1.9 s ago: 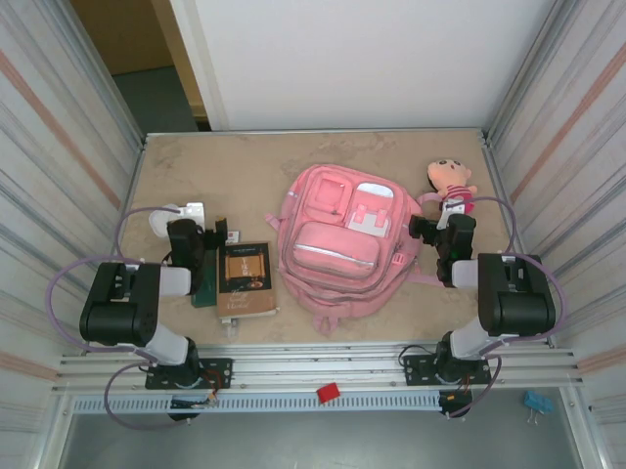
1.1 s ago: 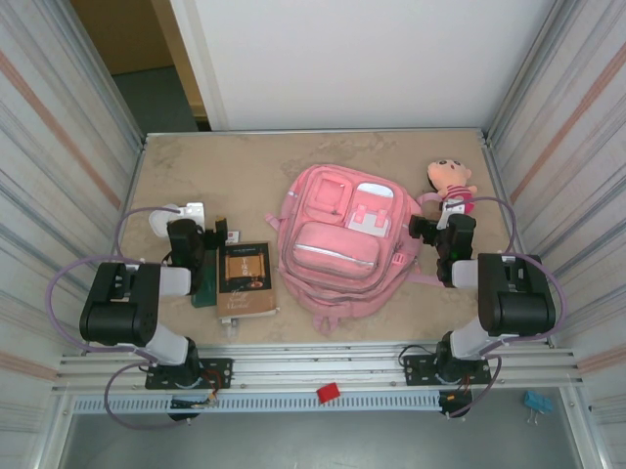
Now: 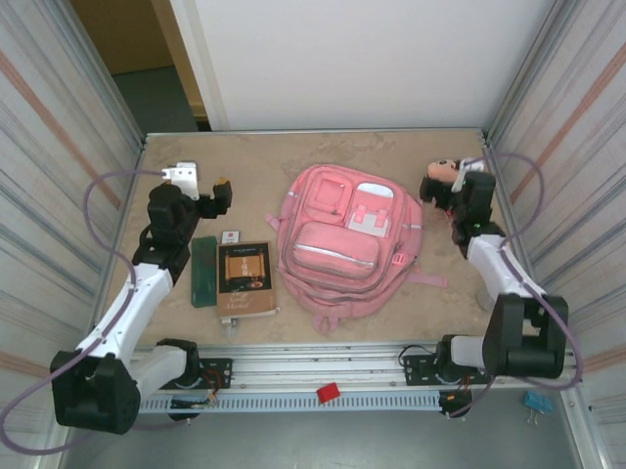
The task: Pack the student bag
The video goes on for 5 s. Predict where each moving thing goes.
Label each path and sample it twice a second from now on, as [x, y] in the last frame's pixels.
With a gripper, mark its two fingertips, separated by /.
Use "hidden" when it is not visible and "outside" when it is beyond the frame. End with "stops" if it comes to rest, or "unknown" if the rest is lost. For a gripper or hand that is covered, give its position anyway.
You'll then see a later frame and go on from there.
pink backpack: [347, 241] [347, 241] [343, 239] [318, 228] [321, 228] [320, 228] [317, 221] [312, 220] stops
black and brown book: [246, 279] [246, 279] [244, 280] [238, 283] [238, 283] [238, 283] [236, 283] [231, 283] stops
dark green pencil case: [203, 272] [203, 272] [202, 272] [193, 277] stops
robot's left gripper: [183, 178]/[220, 179] [271, 210]/[291, 212] [290, 229]/[299, 228] [258, 224]/[274, 221] [297, 215]/[311, 235] [319, 234]/[322, 264] [322, 246]/[322, 246] [301, 218]/[301, 220] [298, 213]/[298, 214] [297, 209]/[297, 210] [297, 207]/[298, 208]
robot's right gripper: [433, 179]/[468, 185] [414, 215]/[436, 233] [388, 240]/[403, 250] [357, 211]/[374, 221] [391, 193]/[409, 204] [385, 232]/[402, 243] [389, 226]/[405, 237] [386, 221]/[398, 230] [373, 216]/[381, 221] [375, 218]/[377, 220] [380, 221]/[380, 221]

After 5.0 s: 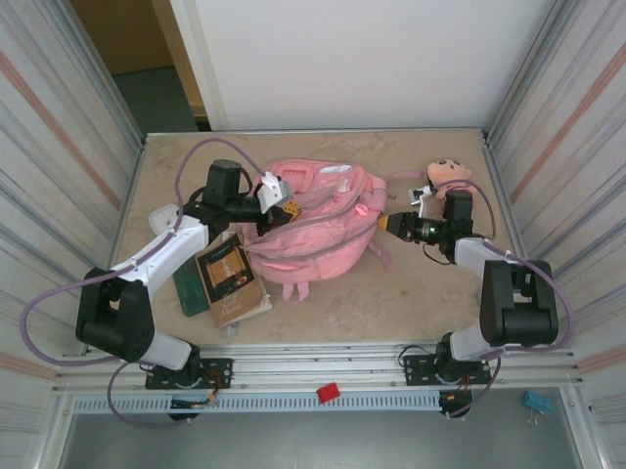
pink backpack: [312, 219] [323, 212] [327, 208] [330, 210] [330, 211] [326, 213] [322, 215] [318, 217] stops
robot's left gripper: [298, 207]/[298, 208] [316, 198]/[317, 199] [322, 192]/[323, 193] [326, 191]/[327, 192] [328, 191]/[329, 191] [322, 191]/[323, 192] [324, 195]/[325, 195] [292, 184]/[310, 195] [278, 240]/[296, 245] [288, 255]/[306, 261] [293, 256]/[300, 258]
robot's right gripper: [380, 221]/[380, 221] [367, 223]/[368, 223] [341, 242]/[342, 242] [317, 250]/[319, 250] [298, 253]/[305, 253] [327, 226]/[349, 235] [327, 221]/[343, 234] [330, 212]/[331, 212] [327, 206]/[328, 207] [324, 210]/[326, 211] [320, 210]/[321, 211]

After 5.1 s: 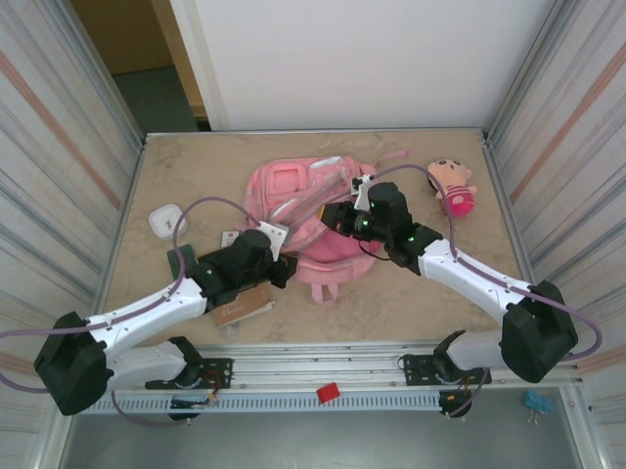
pink backpack: [315, 217] [321, 222] [327, 227] [333, 232] [338, 232] [340, 225] [337, 215] stops
robot's left gripper: [293, 256]/[295, 257] [285, 256]/[286, 257] [291, 254]/[292, 255] [266, 235]/[267, 235] [269, 221]/[274, 222] [253, 216]/[271, 215] [242, 244]/[261, 238] [237, 247]/[256, 240] [221, 264]/[239, 254] [209, 267]/[226, 255] [208, 276]/[223, 264]
robot's right gripper: [320, 210]/[321, 211] [334, 204]/[336, 205] [323, 207]/[324, 208] [337, 181]/[338, 182] [348, 180]/[349, 181] [351, 197]/[357, 203] [353, 243]/[368, 258] [344, 231]/[359, 243] [337, 240]/[354, 248] [281, 242]/[300, 241] [261, 282]/[279, 279]

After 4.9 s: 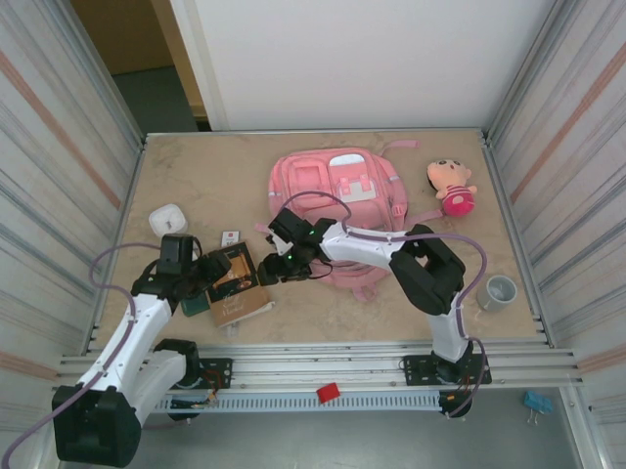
black and brown book: [235, 283] [235, 283] [235, 283] [235, 283] [238, 280] [242, 270] [254, 244] [282, 202] [318, 188] [328, 185] [330, 200]
robot's left gripper: [208, 274]/[224, 262] [206, 294]/[220, 280] [207, 298]/[223, 280] [205, 310]/[221, 290] [216, 306]/[229, 290] [233, 292]/[244, 279] [241, 268]/[245, 266] [272, 223]/[275, 224] [302, 215]/[302, 219] [306, 210]/[306, 214] [298, 206]/[305, 223]
robot's right gripper: [263, 280]/[282, 278] [263, 291]/[275, 290] [265, 291]/[272, 291] [265, 291]/[271, 291] [266, 288]/[272, 288] [267, 284]/[273, 284] [273, 272]/[286, 274] [319, 221]/[341, 214] [336, 218]/[349, 204] [344, 222]/[345, 207] [347, 218]/[349, 216]

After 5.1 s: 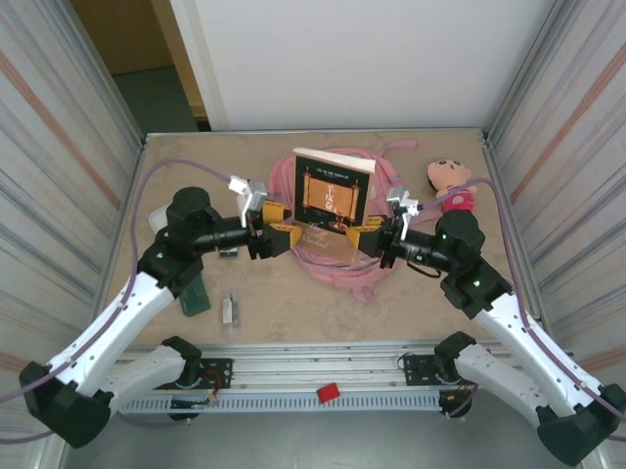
black and brown book: [331, 203] [331, 223] [331, 243] [335, 248] [345, 229] [364, 207] [403, 191] [409, 198] [418, 206] [438, 210] [437, 226]
robot's left gripper: [290, 210]/[300, 228] [282, 235]/[290, 272] [294, 264]/[295, 269] [293, 239]/[294, 243] [298, 231]/[298, 236] [290, 200]/[302, 226] [330, 224]/[334, 254] [345, 225]/[343, 256] [343, 240]/[343, 242] [338, 231]/[339, 232] [339, 221]/[340, 222]
robot's right gripper: [350, 225]/[352, 222] [338, 269]/[340, 264] [340, 274]/[341, 266] [364, 256]/[384, 226] [364, 250]/[369, 236] [388, 216]/[390, 214] [414, 210]/[417, 211] [416, 214]/[420, 215] [422, 221]/[425, 222] [442, 228]/[446, 230] [443, 240]/[447, 242]

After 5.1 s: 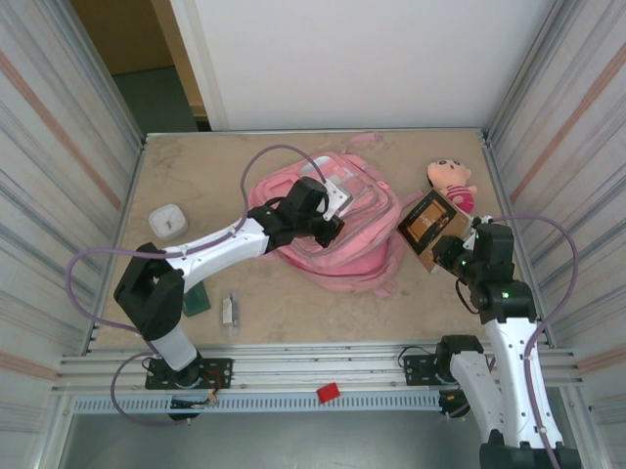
black and brown book: [435, 230] [404, 234] [380, 221] [356, 208] hidden hidden hidden hidden hidden hidden hidden
robot's left gripper: [339, 219]/[340, 219] [334, 207]/[335, 207] [331, 194]/[331, 194] [331, 188]/[331, 188] [335, 180]/[335, 180] [330, 178]/[331, 178] [327, 182]/[327, 183] [337, 231]/[338, 232] [323, 208]/[337, 225] [263, 225]/[284, 230] [249, 233]/[268, 232]
robot's right gripper: [441, 242]/[445, 244] [415, 248]/[418, 250] [383, 236]/[384, 239] [365, 227]/[367, 230] [348, 206]/[349, 209] [336, 206]/[340, 214] [375, 194]/[385, 211] [401, 201]/[417, 214] [355, 224]/[383, 218] [326, 286]/[337, 253] [330, 280]/[333, 261]

